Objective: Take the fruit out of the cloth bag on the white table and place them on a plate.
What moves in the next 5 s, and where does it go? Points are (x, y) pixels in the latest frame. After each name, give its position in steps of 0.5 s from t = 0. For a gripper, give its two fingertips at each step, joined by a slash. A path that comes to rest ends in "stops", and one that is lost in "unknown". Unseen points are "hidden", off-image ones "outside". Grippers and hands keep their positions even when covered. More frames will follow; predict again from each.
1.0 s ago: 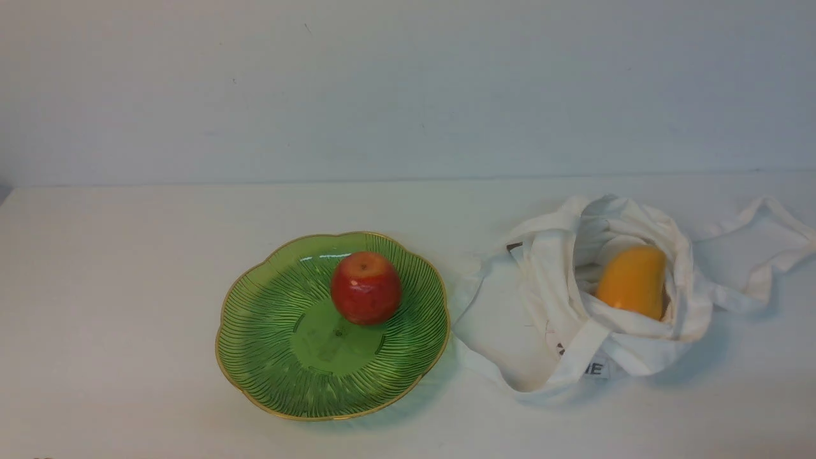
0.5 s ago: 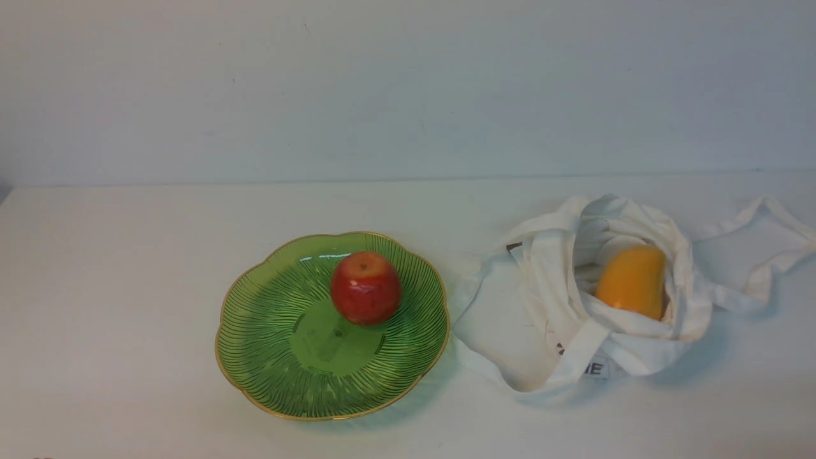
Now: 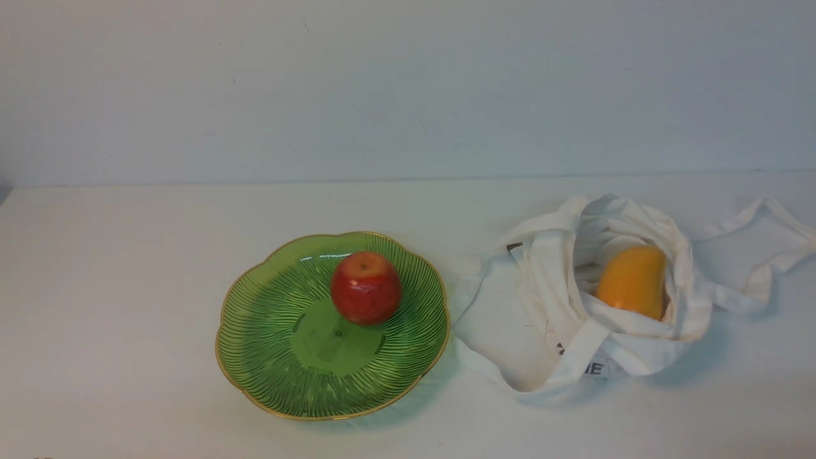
yellow-orange mango: (631, 284) (631, 284) (631, 284) (631, 284) (631, 286) (631, 288) (632, 266) (635, 230) (426, 244) (391, 308) (376, 334)
robot's right gripper: outside outside outside outside (715, 254)/(742, 255) (605, 273)/(667, 269) (607, 282)/(654, 278) (628, 203)/(681, 199) (405, 218)/(455, 206) (363, 283)/(409, 280) (357, 298)/(412, 304)

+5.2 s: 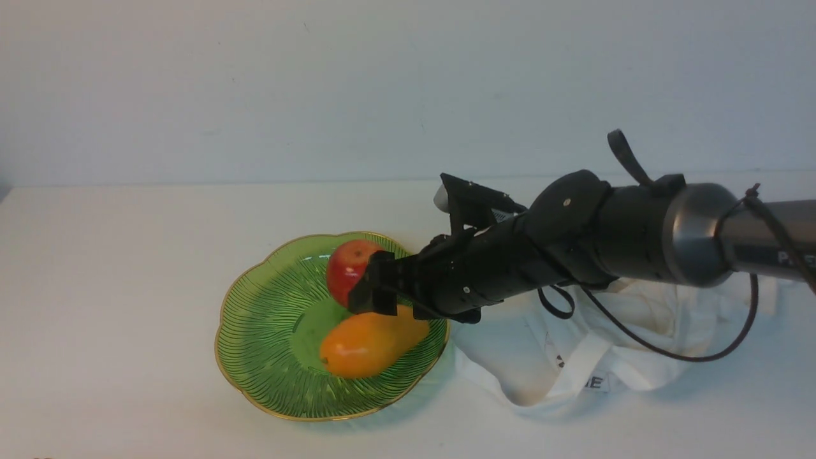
robot's right gripper: (353, 303)/(411, 308) (484, 136)/(487, 136) outside outside outside outside outside outside stops

